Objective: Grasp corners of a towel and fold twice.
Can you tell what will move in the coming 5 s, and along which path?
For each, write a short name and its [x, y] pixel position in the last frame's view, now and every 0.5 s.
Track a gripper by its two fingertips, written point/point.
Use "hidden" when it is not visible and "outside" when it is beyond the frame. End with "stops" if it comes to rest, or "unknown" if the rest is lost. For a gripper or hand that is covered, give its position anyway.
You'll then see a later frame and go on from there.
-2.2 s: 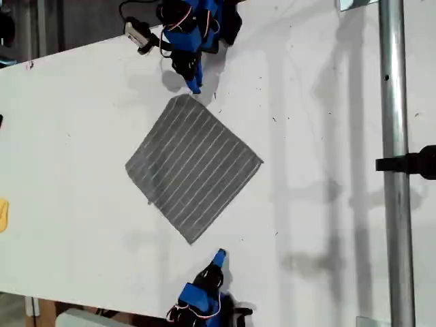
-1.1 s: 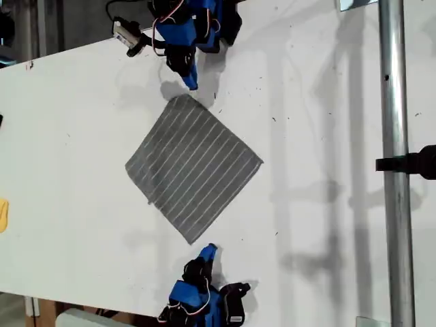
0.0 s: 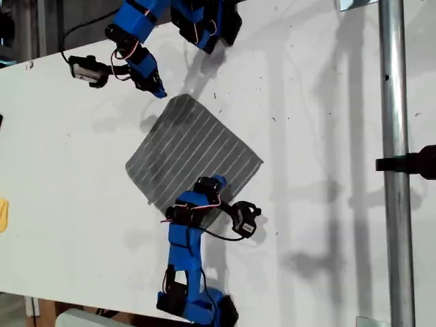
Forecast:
gray striped towel: [192, 166] [192, 166] [192, 165] [191, 162] [191, 163] [193, 165] [194, 167] [199, 174] [206, 184] stops
robot's left gripper: [221, 177]/[221, 177] [223, 175]/[223, 175] [224, 176]/[224, 176] [225, 176]/[225, 176] [235, 160]/[240, 154] [242, 162]/[246, 156] [242, 176]/[242, 176] [255, 205]/[255, 205] [254, 223]/[256, 219] [259, 212]/[270, 198] [260, 209]/[263, 204]
robot's right gripper: [161, 94]/[161, 91] [166, 99]/[163, 85] [178, 99]/[175, 86] [179, 107]/[179, 106] [182, 109]/[181, 109] [186, 110]/[186, 110] [191, 112]/[191, 112] [209, 121]/[208, 121] [211, 125]/[211, 125] stops

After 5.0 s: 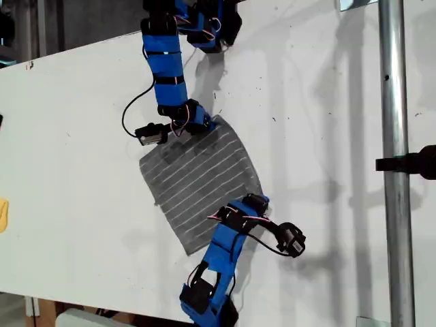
gray striped towel: [203, 184] [212, 188] [222, 191] [212, 194] [189, 197] [194, 194] [193, 191] [191, 186] [189, 183] stops
robot's left gripper: [260, 209]/[263, 204] [257, 214]/[257, 213] [270, 239]/[270, 238] [229, 237]/[230, 236] [183, 242]/[183, 241] [202, 250]/[203, 249] [216, 246]/[216, 245] [222, 245]/[222, 236] [218, 271]/[215, 254] [236, 269]/[236, 267] [242, 264]/[242, 264]
robot's right gripper: [210, 125]/[210, 125] [215, 126]/[215, 125] [249, 138]/[249, 138] [208, 149]/[208, 149] [151, 160]/[151, 160] [172, 152]/[171, 151] [180, 144]/[180, 143] [179, 135]/[179, 133] [172, 128]/[169, 113] [174, 90]/[176, 70] [177, 85]/[182, 66]

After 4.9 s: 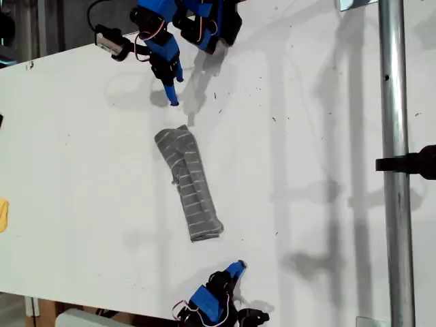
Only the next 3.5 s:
gray striped towel: [189, 183] [189, 183] [191, 185] [196, 170] [203, 143] [206, 131] [205, 136] [204, 141]
robot's left gripper: [242, 265]/[242, 265] [240, 262]/[240, 262] [240, 262]/[240, 262] [240, 262]/[240, 262] [238, 261]/[238, 261] [238, 261]/[238, 261] [233, 258]/[233, 257] [227, 254]/[228, 254]
robot's right gripper: [178, 84]/[183, 65] [170, 122]/[170, 101] [171, 132]/[171, 118] [183, 136]/[182, 135] [181, 78]/[181, 77] [184, 143]/[184, 143] [159, 158]/[160, 146] [172, 101]/[172, 101]

